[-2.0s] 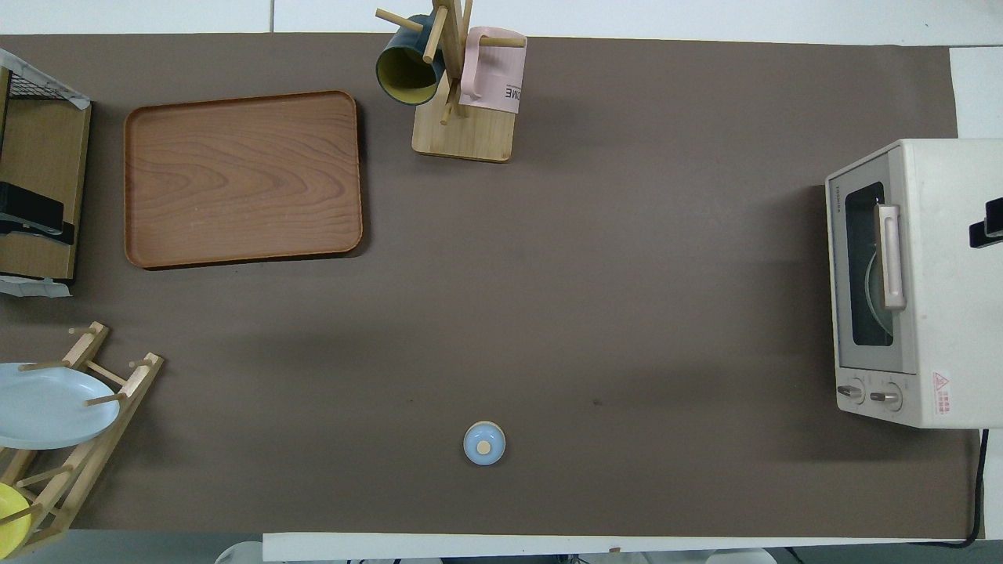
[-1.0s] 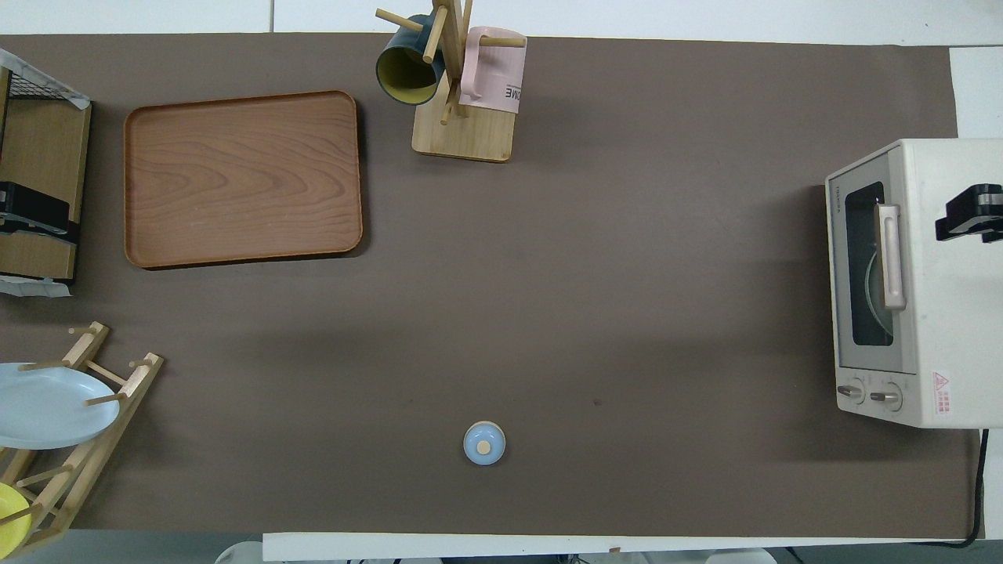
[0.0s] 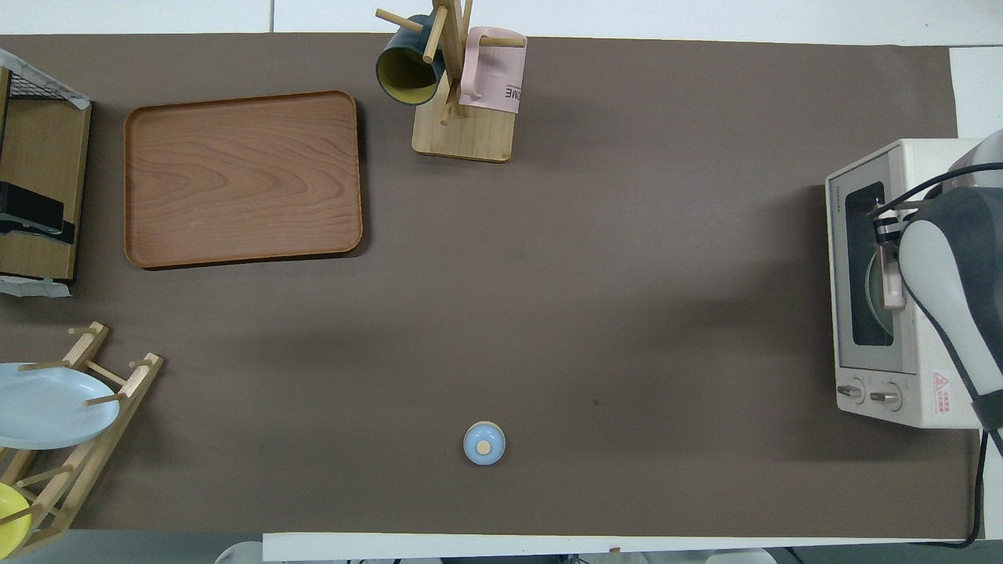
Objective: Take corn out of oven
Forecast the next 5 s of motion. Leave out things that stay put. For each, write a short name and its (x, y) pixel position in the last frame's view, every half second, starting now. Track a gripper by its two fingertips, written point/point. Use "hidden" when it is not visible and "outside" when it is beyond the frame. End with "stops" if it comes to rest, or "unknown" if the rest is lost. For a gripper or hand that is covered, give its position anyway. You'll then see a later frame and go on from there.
oven door with glass window: (870, 263) (854, 262) (804, 268) (782, 273) stops
light green plate: (918, 293) hidden (887, 295) (860, 295) (860, 295) (860, 295) (858, 295) (849, 295) (837, 295) hidden (501, 313)
yellow corn cob: hidden hidden (896, 298) (872, 298) (870, 298) hidden (870, 298) hidden hidden hidden (513, 319)
robot's left gripper: (55, 233)/outside (55, 233)/outside (54, 233)/outside (54, 233)/outside (56, 233)/outside (54, 233)/outside (53, 233)/outside (52, 233)/outside (52, 233)/outside (46, 235)/outside (29, 251)/outside
robot's right gripper: (902, 251)/(901, 251) (859, 251)/(858, 251) (760, 247)/(760, 247) (723, 248)/(722, 248) (687, 233)/(686, 233) (790, 251)/(748, 244) (832, 271)/(792, 264) (811, 273)/(791, 269) (747, 259)/(745, 258) (528, 277)/(526, 277) (437, 305)/(435, 304)

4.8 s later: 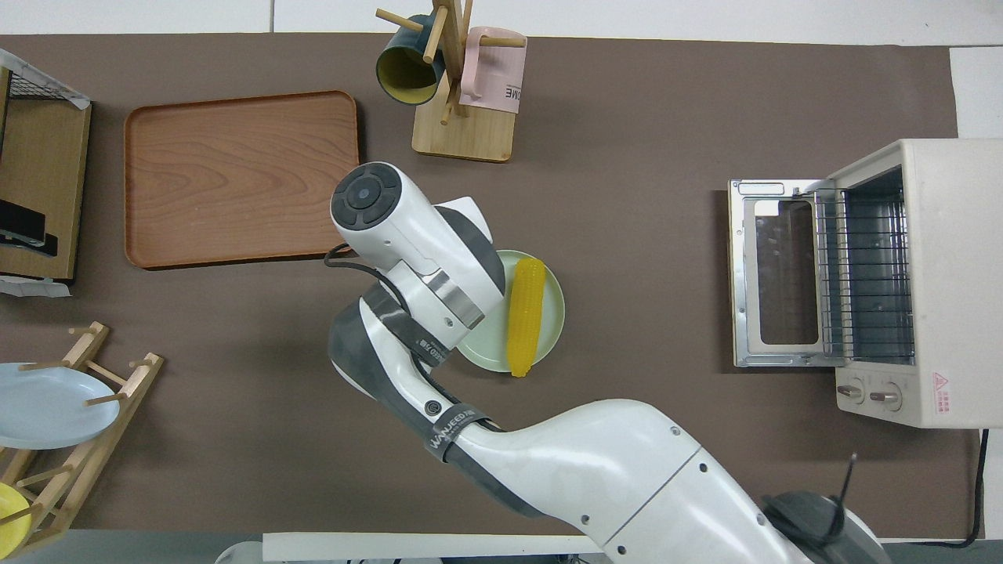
oven door with glass window: (779, 273) (779, 273) (779, 273) (779, 273) (779, 273) (788, 271) (812, 266) (870, 263) stops
light green plate: (506, 310) (492, 317) (484, 321) stops
yellow corn cob: (525, 316) (491, 322) (472, 326) (472, 326) (472, 326) (472, 326) (472, 326) (456, 306) (348, 243) (294, 206) (296, 202)
robot's left gripper: (37, 246)/outside (29, 256)/outside (73, 260)/outside (253, 252)/(175, 265) (413, 275)/(354, 293) (460, 294)/(405, 308) (493, 315)/(444, 329) (470, 298)/(437, 307) (318, 216)/(285, 222) (311, 198)/(273, 204) (281, 173)/(214, 182)
robot's right gripper: (454, 295)/(452, 294) (430, 295)/(402, 285) (581, 232)/(520, 218) (712, 267)/(697, 266) (706, 273)/(705, 273) (726, 268)/(725, 268) (788, 253)/(788, 253) (894, 251)/(890, 252) (995, 232)/(936, 241) outside/(949, 241) outside/(942, 245)

